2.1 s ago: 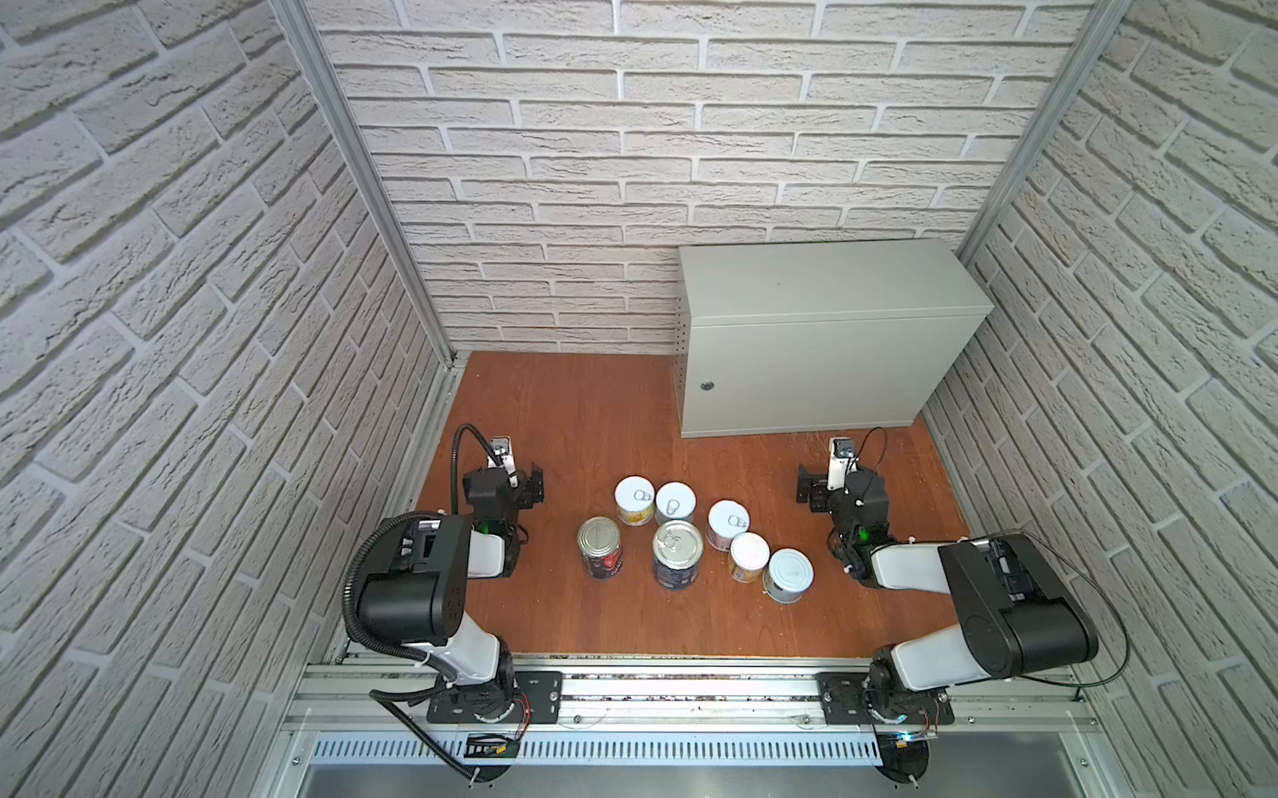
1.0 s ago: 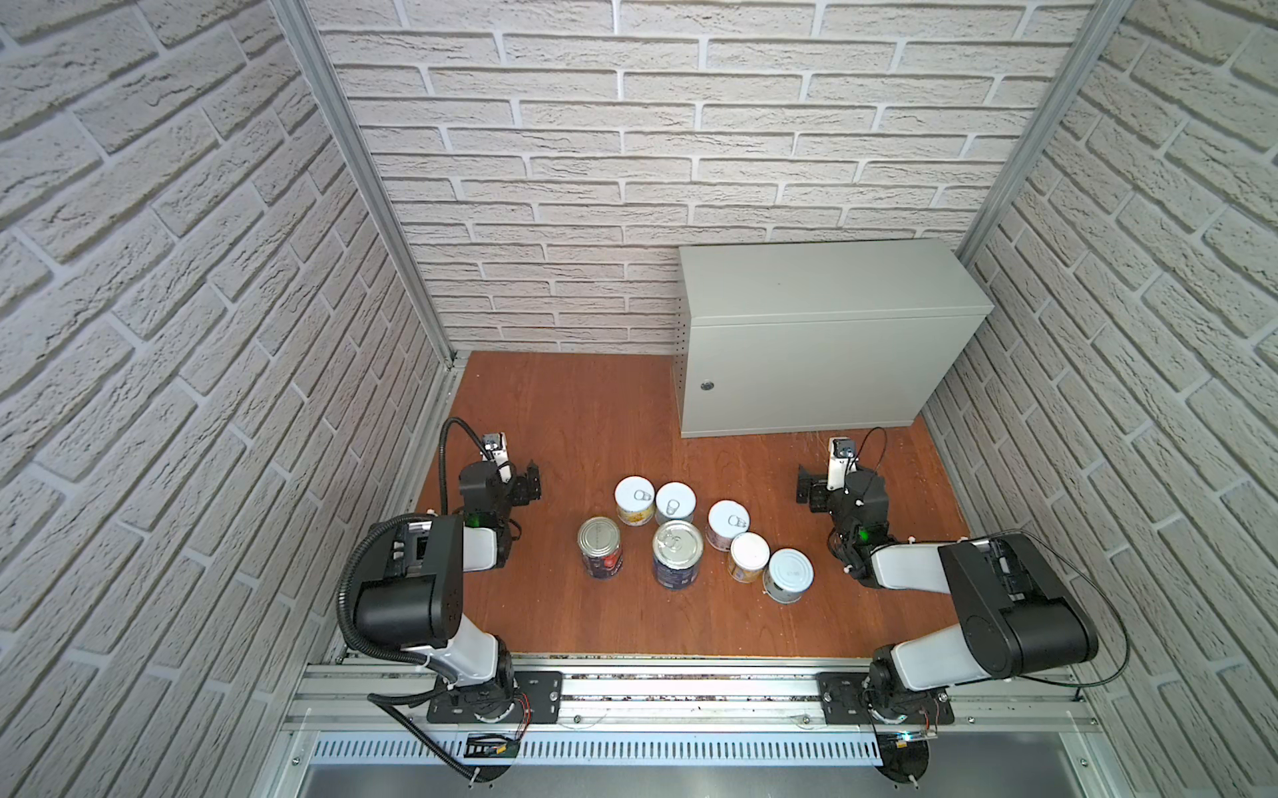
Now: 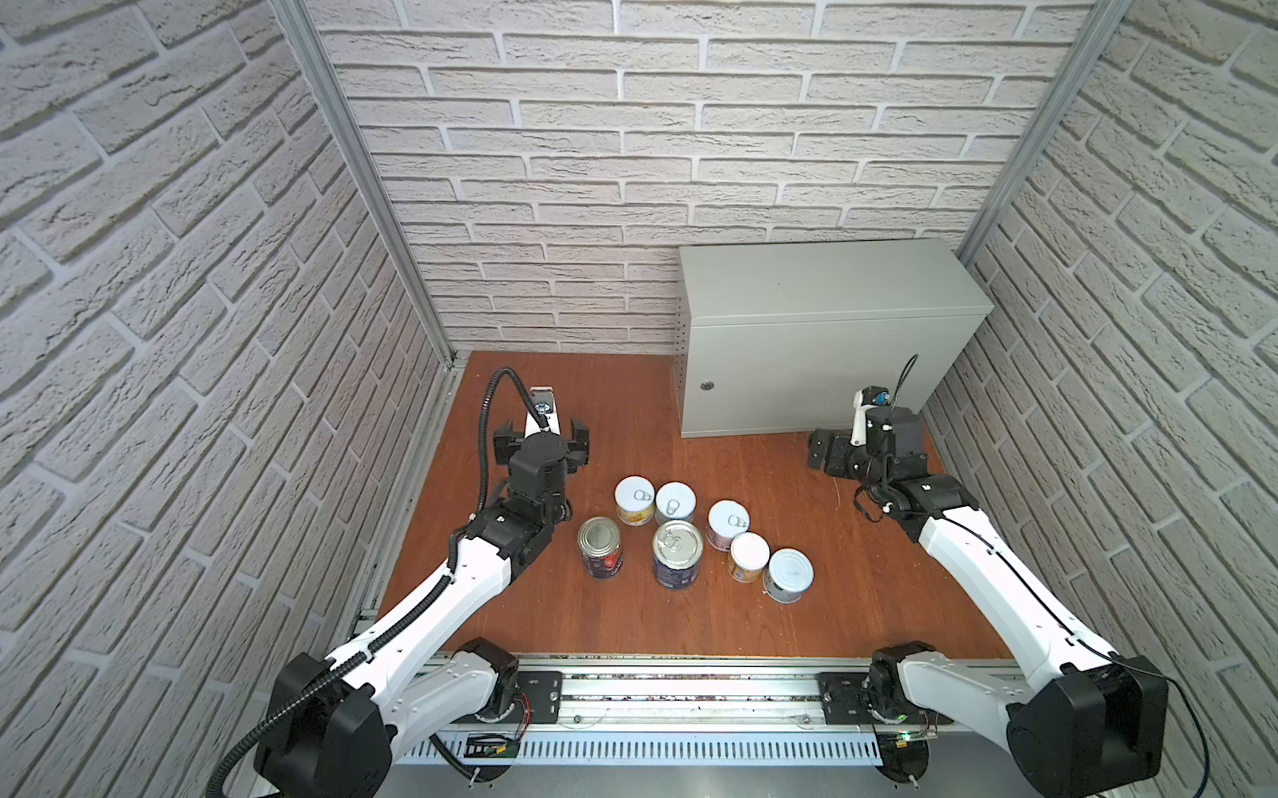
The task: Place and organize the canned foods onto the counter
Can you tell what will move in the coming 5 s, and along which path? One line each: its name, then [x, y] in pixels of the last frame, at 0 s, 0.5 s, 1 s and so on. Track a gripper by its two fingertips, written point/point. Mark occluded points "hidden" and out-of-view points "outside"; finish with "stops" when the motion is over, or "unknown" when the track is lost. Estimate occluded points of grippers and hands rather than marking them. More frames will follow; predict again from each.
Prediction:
dark can with red tomato label: [601, 547] [601, 547] [601, 547] [601, 547] [601, 547] [601, 547] [600, 546] [599, 545] [603, 537] [607, 528] [612, 519]
left gripper: [505, 421]/[577, 419] [557, 444]/[604, 429] [609, 466]/[632, 439] [665, 523]/[685, 487] [629, 561]/[647, 519] [603, 574]/[621, 527] [602, 570]/[622, 521] [603, 562]/[623, 516] [605, 549]/[625, 508] [607, 535]/[627, 500] [609, 521]/[629, 492]
right gripper: [811, 457]/[819, 431] [800, 516]/[806, 484] [789, 575]/[793, 538] [785, 583]/[789, 545] [772, 557]/[775, 520] [762, 540]/[763, 504] [764, 539]/[763, 504] [770, 540]/[768, 506] [755, 541]/[746, 507] [735, 541]/[718, 507] [715, 541]/[690, 507]

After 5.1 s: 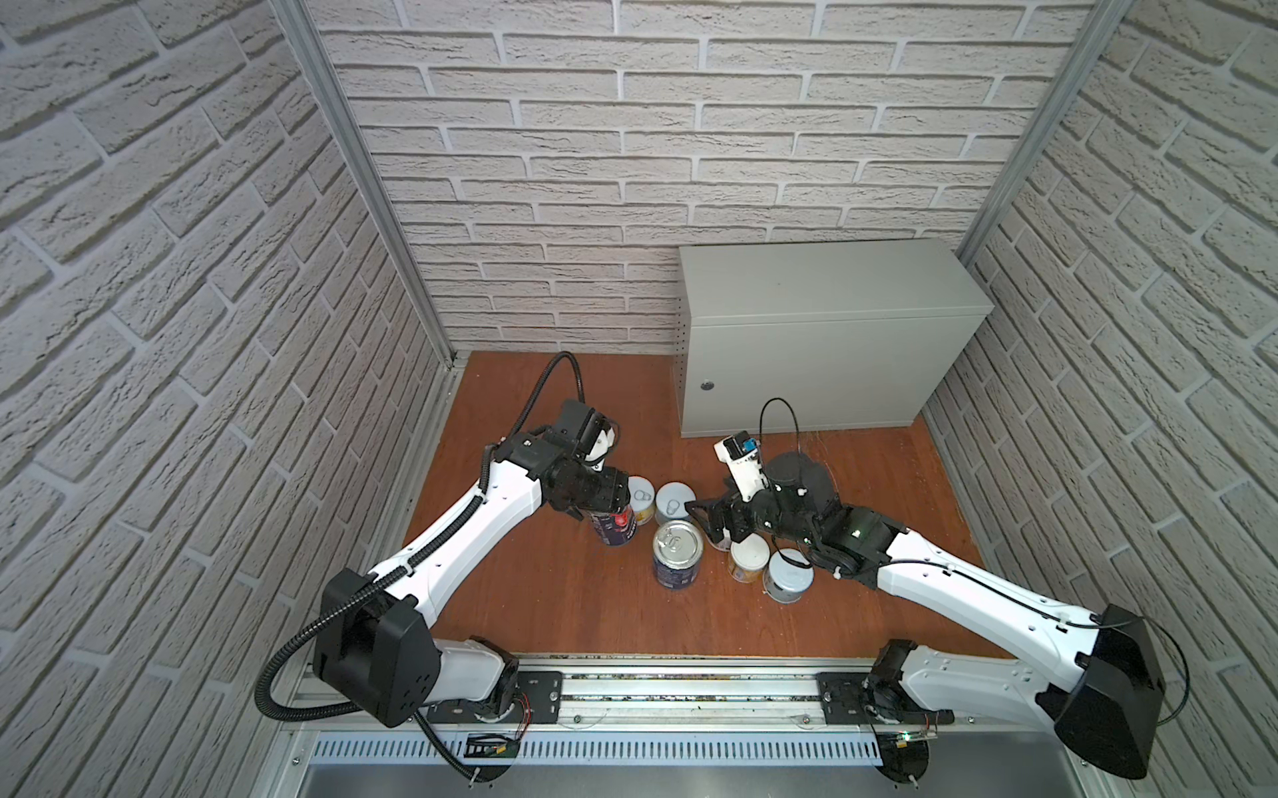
dark can with red tomato label: [613, 517] [623, 503] [630, 496] [637, 489] [639, 487] [639, 485] [639, 483] [641, 477] [647, 477] [657, 479] [662, 473]
left gripper: [609, 519]/[629, 491] [617, 501]/[639, 479] [625, 493]/[646, 472] [633, 485]/[653, 465] [633, 483]/[655, 465] [633, 483]/[655, 463] [633, 481]/[653, 461] [633, 473]/[655, 453] [627, 468]/[654, 445] [608, 460]/[641, 431] [604, 449]/[630, 432]
right gripper: [711, 541]/[685, 507] [689, 553]/[659, 517] [678, 547]/[648, 512] [667, 541]/[637, 507] [665, 537]/[629, 503] [661, 533]/[627, 499] [657, 529]/[625, 497] [657, 523]/[627, 491] [659, 515]/[633, 482] [669, 509]/[643, 480] [673, 505]/[647, 474]

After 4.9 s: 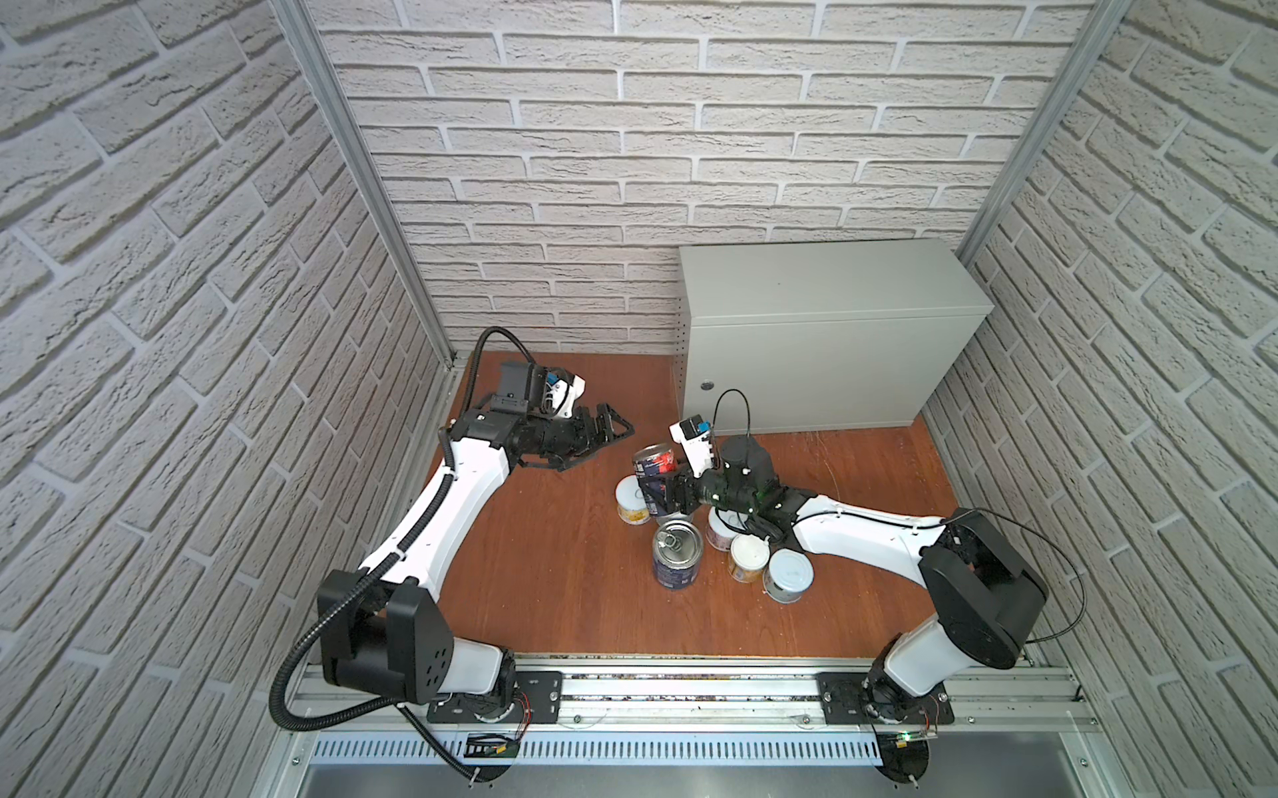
dark can with red tomato label: [657, 479] [684, 451] [715, 420] [770, 371] [844, 302] [874, 257] [918, 246] [925, 233] [916, 223] [893, 233] [872, 241]
left gripper: [605, 447]/[633, 431] [598, 456]/[619, 434] [596, 464]/[610, 438] [610, 471]/[625, 443] [615, 481]/[631, 452] [615, 483]/[631, 455] [613, 484]/[629, 455] [615, 483]/[630, 454] [618, 480]/[632, 453] stops
right gripper: [669, 509]/[643, 479] [689, 488]/[665, 456] [713, 462]/[692, 428] [762, 415]/[744, 375] [825, 347]/[819, 302] [850, 301]/[853, 256] [887, 280]/[903, 241] [893, 264]/[912, 225] [884, 250]/[906, 214] [863, 259]/[883, 223] [844, 267]/[862, 231]

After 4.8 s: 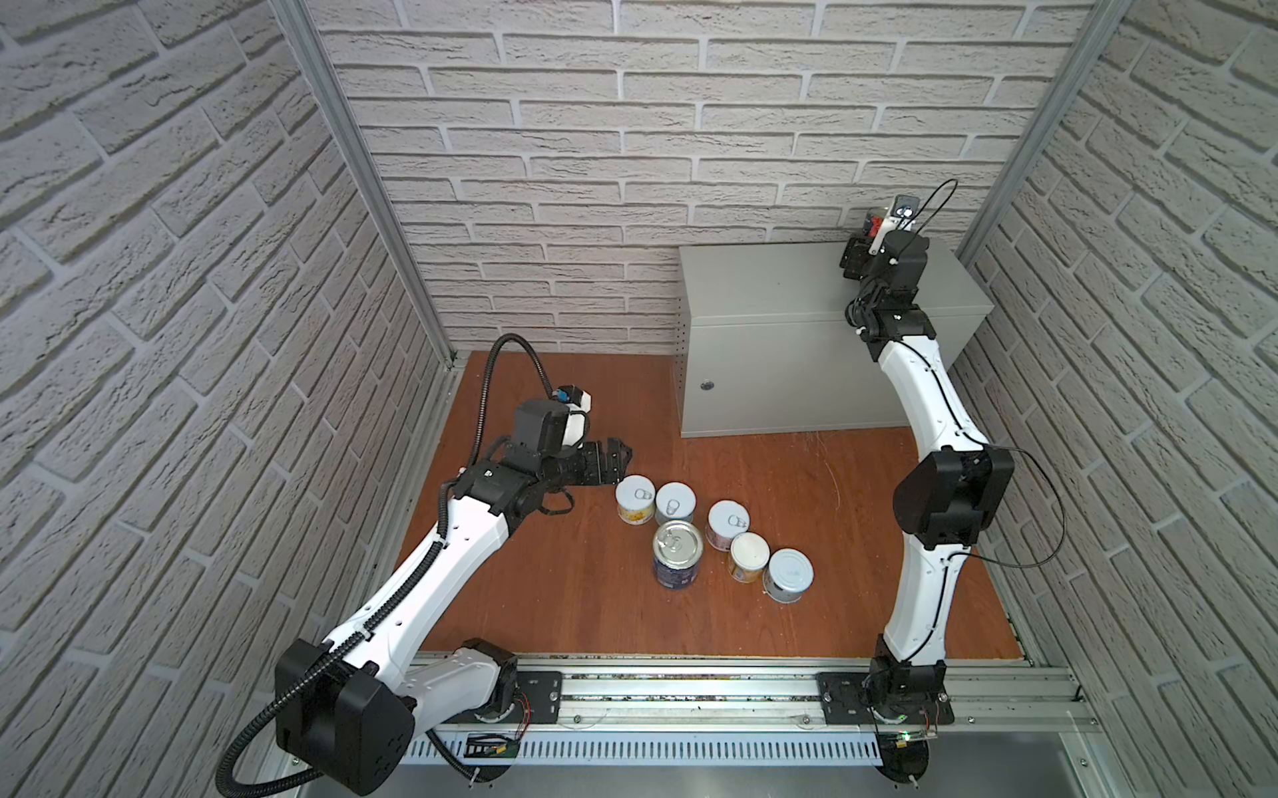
dark can with red tomato label: [873, 241] [871, 239] [876, 241] [882, 242] [888, 243] [895, 243] stops
left gripper: [619, 475]/[633, 451] [619, 473]/[633, 449] [618, 474]/[632, 450] [618, 476]/[632, 450] [617, 477]/[631, 451] [619, 478]/[633, 452] [620, 478]/[634, 453] [621, 479]/[635, 453] [622, 481]/[636, 454] [627, 489]/[642, 461] [634, 500]/[650, 472]
right gripper: [845, 267]/[863, 231] [843, 267]/[861, 231] [846, 272]/[865, 236] [850, 277]/[869, 241] [854, 280]/[874, 244] [860, 276]/[881, 240] [866, 271]/[888, 235] [860, 287]/[875, 251] [852, 302]/[863, 263] [833, 341]/[839, 303] [803, 404]/[799, 369]

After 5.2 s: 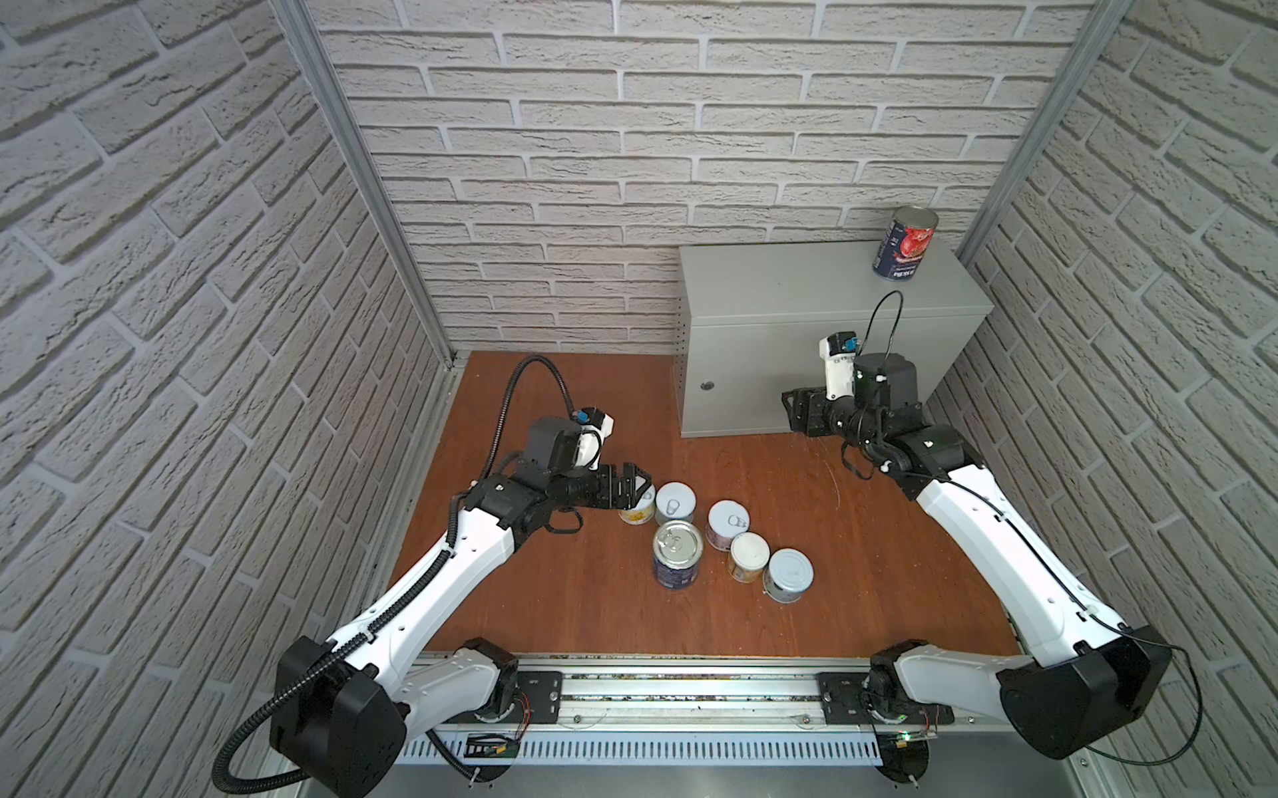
left gripper: [637, 505]/[653, 477] [653, 519]/[671, 489] [673, 535]/[693, 505] [680, 559]/[698, 530] [684, 567]/[702, 537] [689, 569]/[707, 537] [697, 563]/[715, 531] [694, 565]/[712, 533] [695, 569]/[713, 536] stops
right gripper: [791, 429]/[783, 395] [795, 455]/[789, 423] [803, 477]/[799, 445] [809, 489]/[805, 457] [809, 492]/[805, 460] [808, 499]/[803, 467] stops

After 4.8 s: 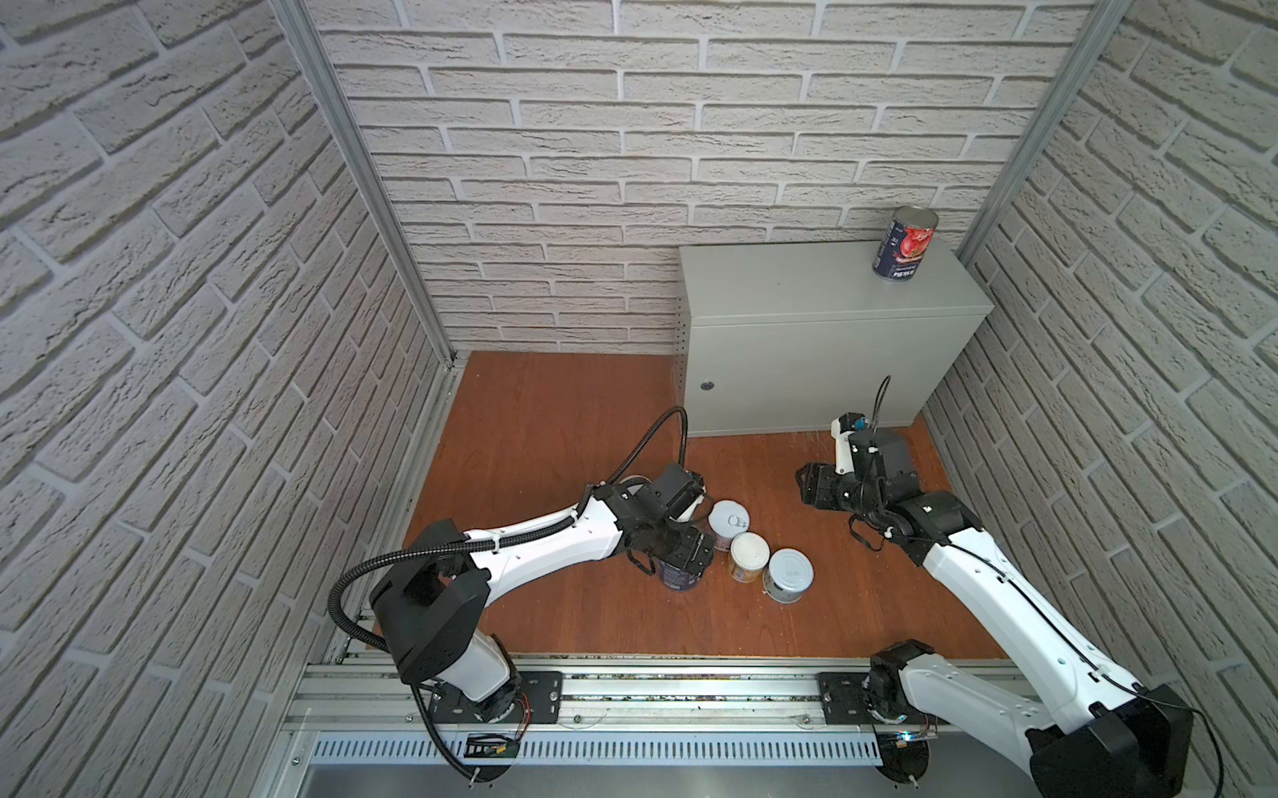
large blue can with silver lid: [681, 557] [681, 555] [685, 547] [686, 541] [680, 533] [667, 524] [659, 514] [651, 507] [649, 500] [655, 495] [655, 490]
left gripper: [697, 579]/[715, 545] [697, 575]/[715, 539] [700, 563]/[718, 529] [697, 553]/[715, 519] [688, 542]/[706, 510] [675, 530]/[693, 498] [667, 517]/[685, 485] [658, 507]/[676, 478] [654, 497]/[674, 474] [657, 491]/[677, 469] [648, 485]/[671, 461]
right gripper: [803, 501]/[797, 469] [803, 501]/[797, 469] [803, 508]/[791, 477] [796, 513]/[782, 480] [793, 514]/[776, 480] [776, 520]/[753, 486] [736, 529]/[709, 495] [713, 539]/[682, 507] [703, 550]/[670, 518] [689, 549]/[655, 517] [681, 541]/[646, 509]

